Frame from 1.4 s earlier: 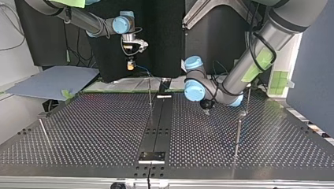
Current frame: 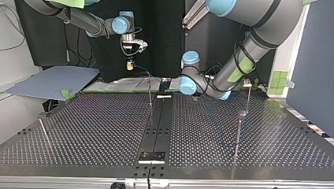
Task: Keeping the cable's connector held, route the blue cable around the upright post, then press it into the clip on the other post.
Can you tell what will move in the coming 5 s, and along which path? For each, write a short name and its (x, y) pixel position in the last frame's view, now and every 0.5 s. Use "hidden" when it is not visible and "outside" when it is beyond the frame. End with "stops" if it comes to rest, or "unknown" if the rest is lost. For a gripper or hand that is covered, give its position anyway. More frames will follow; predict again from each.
blue cable with connector: (204, 106) (204, 104) (204, 102) (205, 100) stops
robot's left gripper: (197, 96) (189, 90) (183, 85) (174, 85) (167, 83) (162, 81) (161, 81) (160, 82) (161, 82) (158, 82) (158, 81)

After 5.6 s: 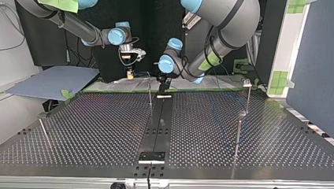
blue cable with connector: (202, 99) (202, 99) (201, 99) (201, 99) (200, 100) (199, 101) (198, 102) (196, 103) stops
robot's left gripper: (159, 83) (156, 85) (157, 84) (157, 86) (160, 88) (160, 91) (161, 94) (164, 96) (163, 92) stops
robot's right gripper: (131, 75) (129, 78) (129, 77) (128, 78) (127, 81) (125, 88) (122, 92) (117, 94) (117, 94) (116, 93) (114, 93)

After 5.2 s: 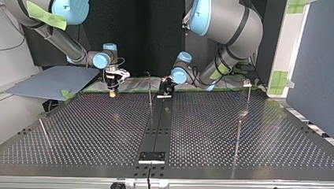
robot's left gripper: (165, 94) (165, 97) (165, 91) (162, 88) (157, 84) (157, 82) (156, 79) (153, 78) (152, 78) (152, 77) (150, 77)

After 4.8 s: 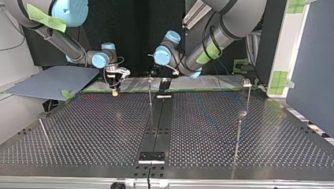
robot's left gripper: (150, 78) (152, 78) (158, 78) (164, 72) (171, 62) (179, 52) stops

